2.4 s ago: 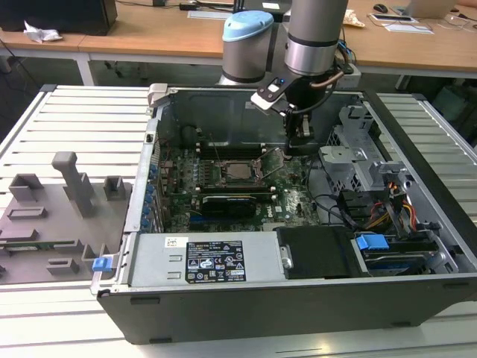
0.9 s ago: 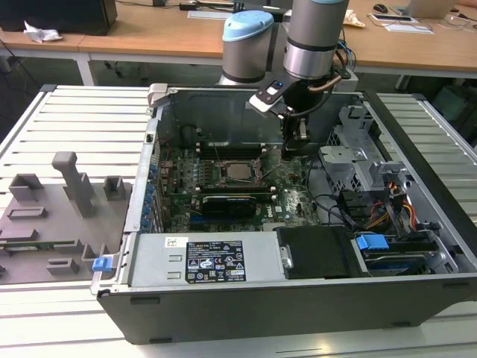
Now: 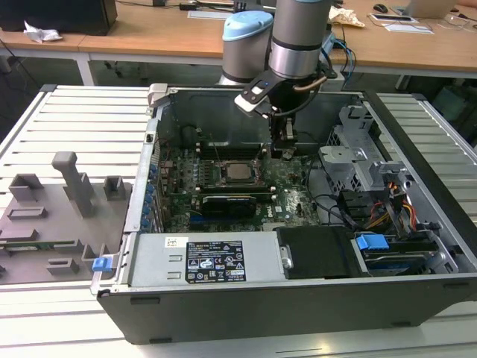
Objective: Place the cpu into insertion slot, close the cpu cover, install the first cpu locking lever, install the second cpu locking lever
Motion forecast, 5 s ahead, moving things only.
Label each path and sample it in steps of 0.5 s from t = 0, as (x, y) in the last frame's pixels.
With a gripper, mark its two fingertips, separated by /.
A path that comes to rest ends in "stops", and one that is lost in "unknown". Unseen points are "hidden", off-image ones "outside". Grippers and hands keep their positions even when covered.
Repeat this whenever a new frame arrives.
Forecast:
metal cpu cover: (258, 161) (241, 171) stops
gripper: (274, 165)/(274, 164) (261, 166)/(260, 166) (248, 167)/(248, 167) (244, 167)/(244, 167) (242, 167)/(242, 167) stops

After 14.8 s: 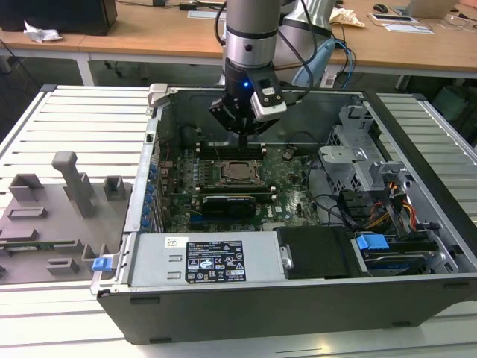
gripper: (242, 156)/(242, 156) (242, 156)/(242, 156) (239, 156)/(239, 156) (232, 156)/(232, 156) (227, 156)/(226, 156) (221, 156)/(221, 156) (213, 156)/(213, 156) (208, 156)/(207, 156) (206, 155)/(205, 155) stops

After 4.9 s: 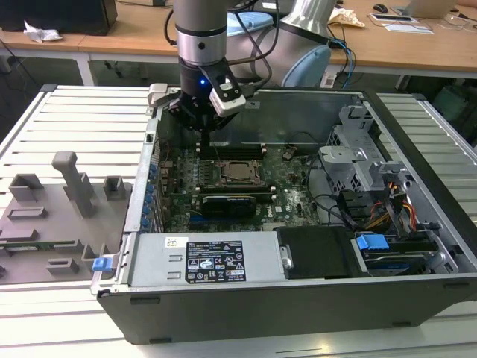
metal cpu locking lever: (216, 151) (216, 151) (217, 151) (218, 151) (220, 150) (224, 150) (230, 151) stops
gripper: (205, 153)/(204, 153) (205, 152)/(204, 152) (205, 151)/(205, 151) (207, 151)/(207, 151) (212, 151)/(212, 151) (222, 151)/(222, 151) (229, 152)/(229, 152) (230, 153)/(230, 153) (231, 153)/(231, 153) stops

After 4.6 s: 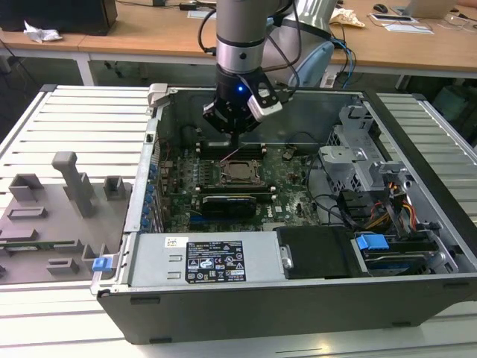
gripper: (233, 153)/(233, 153) (234, 154)/(234, 154) (235, 153)/(234, 153) (235, 154)/(235, 154) (240, 156)/(239, 156) (242, 157)/(242, 157) (244, 159)/(244, 159) (245, 161)/(245, 161) stops

